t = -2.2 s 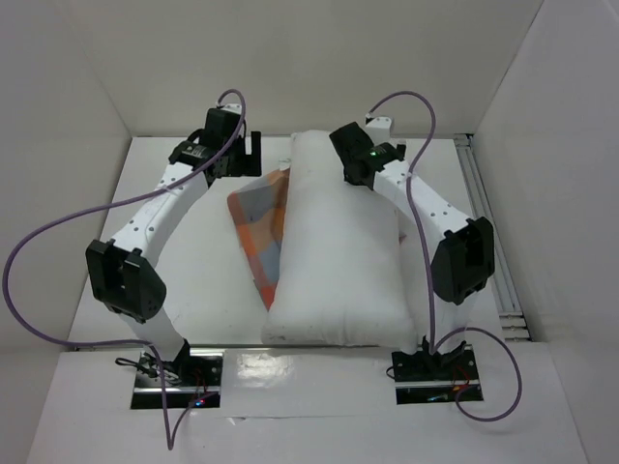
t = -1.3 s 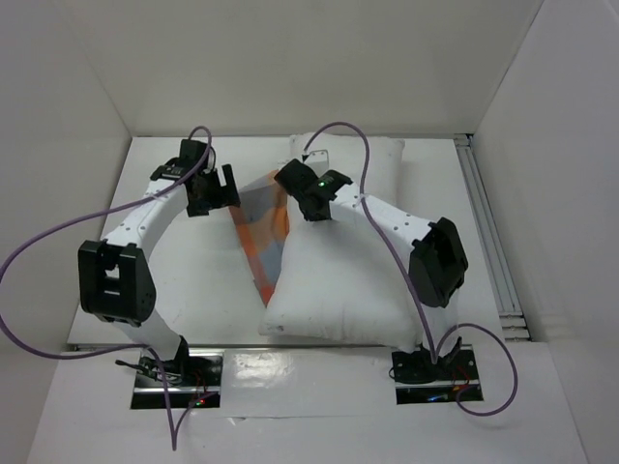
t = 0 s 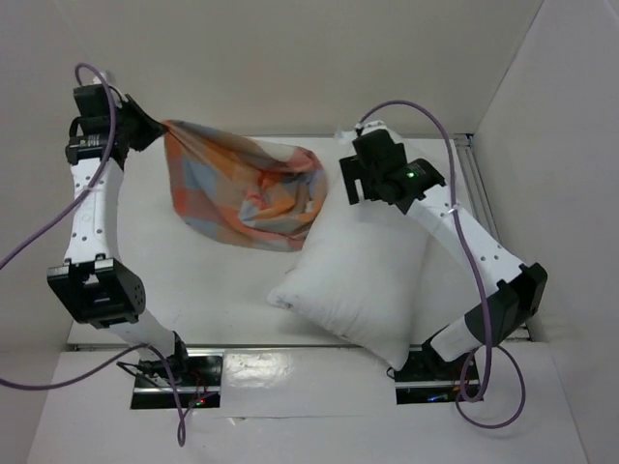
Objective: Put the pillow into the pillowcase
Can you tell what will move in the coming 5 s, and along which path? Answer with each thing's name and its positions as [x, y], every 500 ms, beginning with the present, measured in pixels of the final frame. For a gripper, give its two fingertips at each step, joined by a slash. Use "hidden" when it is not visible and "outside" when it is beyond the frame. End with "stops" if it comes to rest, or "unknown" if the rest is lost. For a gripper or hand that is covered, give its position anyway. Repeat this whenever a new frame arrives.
white pillow: [366, 246] [366, 246] [409, 219] [436, 201] stops
orange and grey checked pillowcase: [247, 188] [214, 191] [204, 192] [203, 193] [208, 198] [231, 202] [252, 207] [262, 211] stops
robot's left gripper: [167, 129]/[167, 129] [162, 144]/[162, 144] [158, 144]/[158, 144] [160, 152]/[160, 152] [163, 163]/[163, 163] [140, 156]/[140, 156] [180, 168]/[196, 154] [154, 191]/[164, 181] [124, 195]/[134, 183] [132, 199]/[142, 187] [140, 205]/[149, 193]
robot's right gripper: [358, 191]/[394, 182] [283, 272]/[300, 264] [345, 219]/[374, 222] [239, 220]/[269, 213] [241, 212]/[241, 212] [309, 155]/[309, 155] [311, 138]/[333, 143] [246, 196]/[276, 189] [207, 262]/[228, 249] [224, 258]/[224, 258] [201, 244]/[214, 236]

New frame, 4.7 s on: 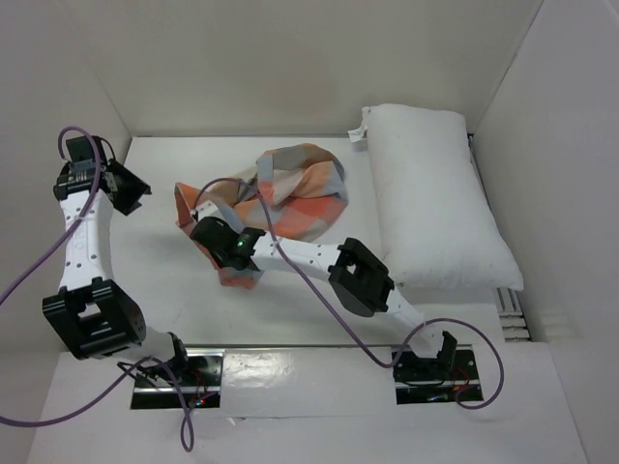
orange and grey checked pillowcase: [262, 211] [262, 211] [262, 211] [273, 207] [285, 216] [292, 221] [292, 220] [292, 219] [290, 220] [279, 176] [242, 116]
robot's left gripper: [139, 204]/[148, 192] [141, 205]/[150, 193] [145, 205]/[155, 193] [162, 228]/[172, 218] [209, 268]/[226, 255] [221, 283]/[240, 268] [243, 280]/[243, 280] [237, 265]/[237, 265] [234, 264]/[234, 264] [197, 156]/[197, 156] [140, 70]/[140, 70]
robot's right gripper: [224, 252]/[224, 252] [205, 259]/[219, 248] [221, 264]/[221, 264] [249, 239]/[249, 239] [290, 240]/[290, 240] [297, 231]/[297, 231] [294, 233]/[294, 233] [292, 238]/[292, 238] [286, 246]/[286, 246] [330, 116]/[330, 116] [368, 95]/[368, 95]

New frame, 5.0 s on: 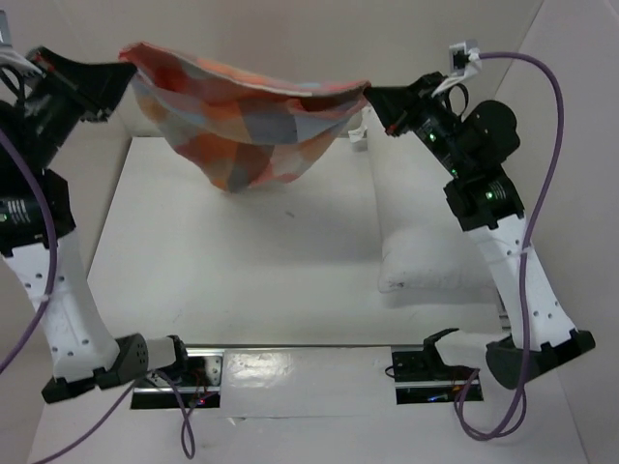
orange and grey checked pillowcase: [242, 116] [269, 199] [299, 218] [297, 219] [296, 219] [289, 212] [292, 210] [292, 205] [252, 174] [245, 231] [244, 234]
robot's left gripper: [133, 62]/[133, 62] [206, 135]/[206, 135] [230, 164]/[243, 162] [192, 207]/[214, 192] [208, 199]/[208, 199] [160, 117]/[161, 116] [195, 233]/[212, 217] [218, 206]/[218, 206] [144, 104]/[144, 104] [153, 159]/[169, 148] [260, 239]/[279, 244]
robot's right gripper: [367, 87]/[367, 87] [367, 162]/[367, 162] [412, 152]/[439, 162] [270, 213]/[300, 200] [274, 258]/[274, 258] [301, 157]/[301, 157] [324, 177]/[324, 177] [334, 170]/[334, 170] [324, 166]/[324, 166] [283, 304]/[307, 283] [373, 177]/[407, 182]

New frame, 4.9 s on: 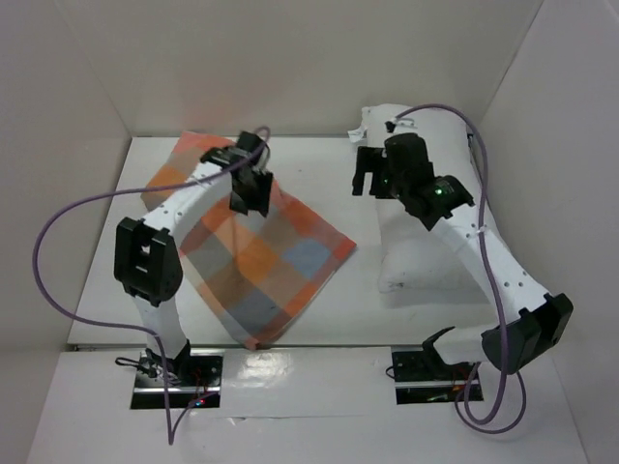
white pillow: [436, 201] [436, 201] [436, 201] [431, 201] [402, 230] [386, 250] [388, 245] [401, 225] [411, 212] [411, 213] [404, 234]
orange and grey checked pillowcase: [244, 234] [244, 234] [244, 231] [246, 223] [243, 221] [242, 221] [245, 221] [246, 221] [247, 221] [242, 218] [234, 217]
robot's left gripper: [246, 213]/[265, 215] [298, 289]/[318, 302] [302, 295]/[302, 295] [291, 196]/[291, 196] [280, 193]/[280, 193] [251, 181]/[251, 181] [253, 182]/[253, 182] [253, 181]/[253, 181] [251, 181]/[251, 181] [242, 181]/[242, 181] [227, 199]/[227, 199]
robot's right gripper: [355, 181]/[389, 182] [404, 177]/[435, 188] [405, 178]/[436, 188] [392, 173]/[422, 180] [405, 192]/[405, 192] [357, 223]/[382, 220] [363, 284]/[384, 284] [413, 226]/[440, 233] [343, 160]/[378, 163] [342, 175]/[342, 175] [321, 221]/[353, 216]

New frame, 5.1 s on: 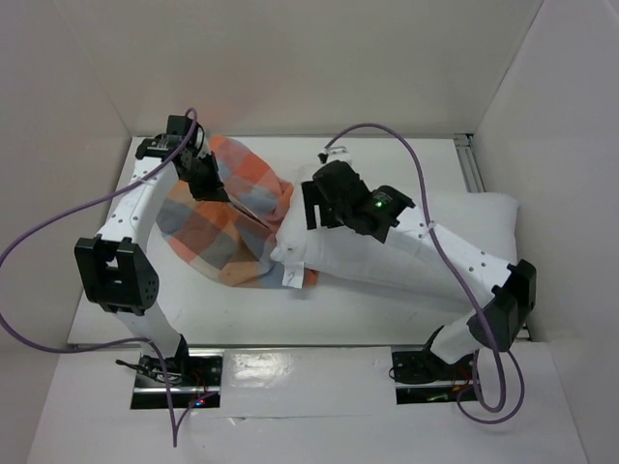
white pillow: [402, 238] [402, 238] [402, 238] [402, 238] [402, 238] [402, 238] [402, 238] [400, 237] [392, 234] [384, 232] [383, 235]
robot's left gripper: [227, 200]/[227, 200] [228, 196]/[228, 196] [227, 196]/[227, 196] [227, 198]/[227, 198] [227, 198]/[227, 198] [244, 190]/[244, 190] [249, 198]/[249, 198] [244, 200]/[244, 200] stops
robot's right gripper: [310, 217]/[339, 211] [246, 225]/[267, 212] [247, 217]/[266, 207] [251, 212]/[269, 203] [258, 218]/[260, 217] [262, 167]/[262, 167] [293, 152]/[322, 151] [316, 187]/[350, 186] [335, 205]/[335, 205] [344, 198]/[344, 198] [340, 238]/[340, 238]

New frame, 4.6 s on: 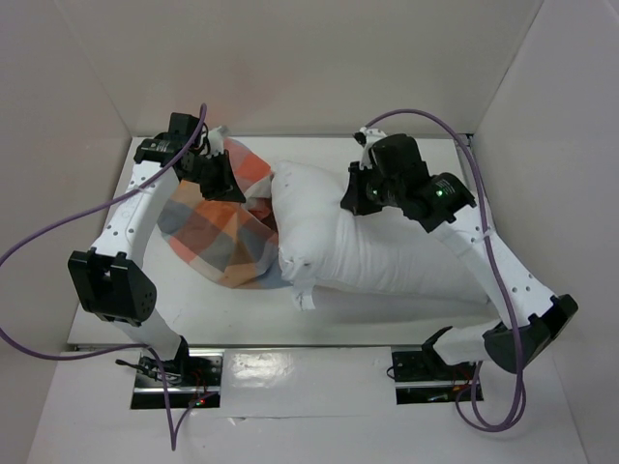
white pillow: [383, 235] [383, 235] [383, 234] [385, 231] [390, 228] [394, 233] [397, 235] stops
robot's left gripper: [244, 200]/[244, 200] [244, 198]/[244, 198] [238, 209]/[238, 209] [242, 220]/[242, 220] [251, 216]/[251, 216] [253, 212]/[253, 212] [250, 208]/[250, 208] [244, 207]/[244, 207] [241, 206]/[241, 206] [240, 211]/[240, 211] [239, 210]/[239, 210]
robot's right gripper: [343, 203]/[343, 203] [339, 240]/[339, 240] [322, 218]/[322, 218] [329, 192]/[329, 192] [324, 201]/[324, 201] [288, 219]/[309, 209] [264, 247]/[279, 229] [261, 240]/[261, 240] [275, 245]/[277, 243] [256, 253]/[269, 235] [260, 245]/[260, 245]

